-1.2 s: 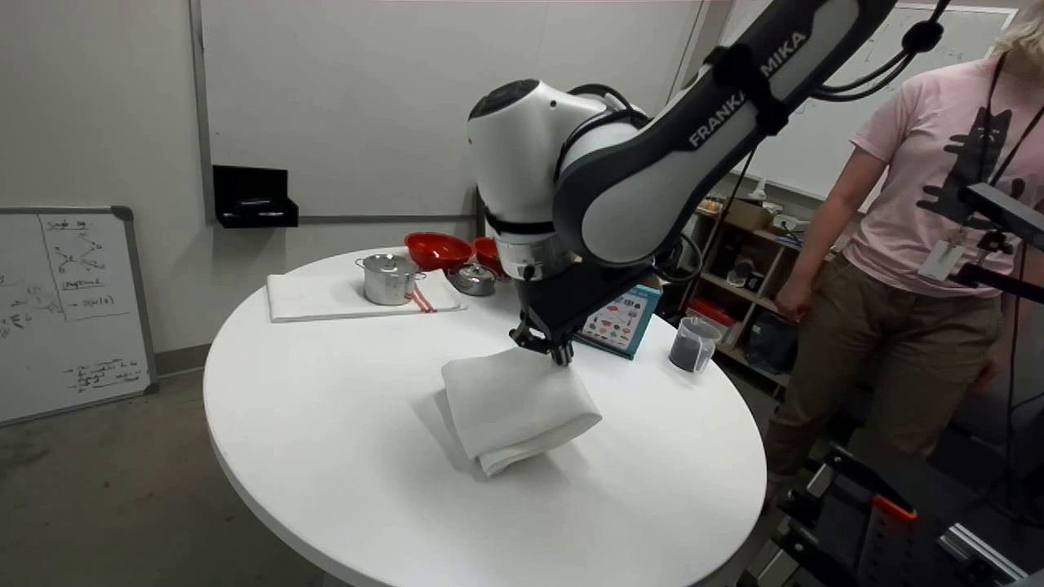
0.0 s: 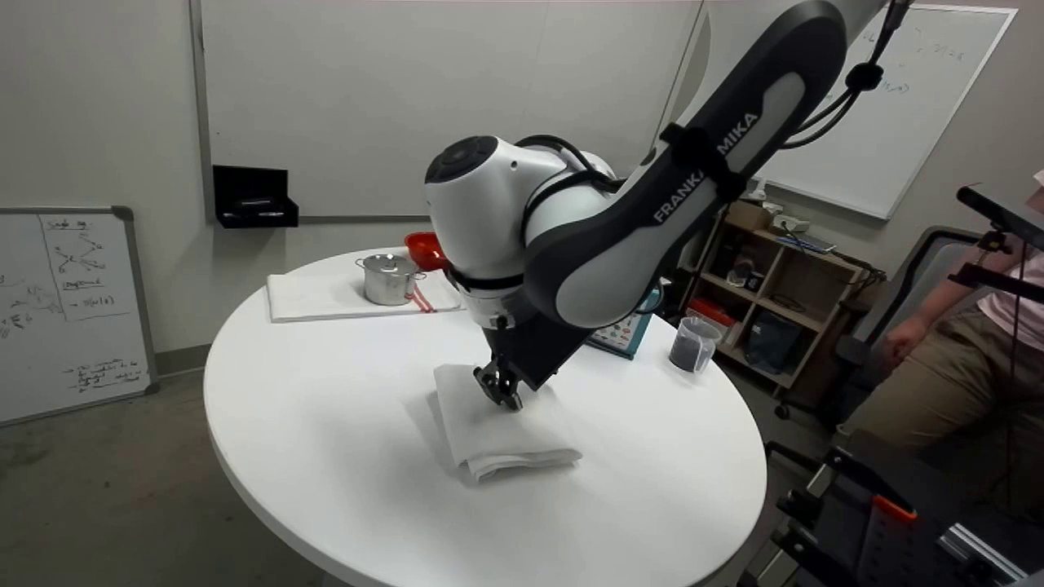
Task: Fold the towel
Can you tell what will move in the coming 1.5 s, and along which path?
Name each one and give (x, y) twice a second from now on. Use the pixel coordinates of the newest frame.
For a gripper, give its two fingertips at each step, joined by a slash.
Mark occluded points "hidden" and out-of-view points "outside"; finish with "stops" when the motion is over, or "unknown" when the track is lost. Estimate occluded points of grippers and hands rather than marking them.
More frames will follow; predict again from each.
gripper: (547, 371)/(515, 403) (573, 355)/(525, 381) (629, 346)/(587, 367) (669, 332)/(638, 353)

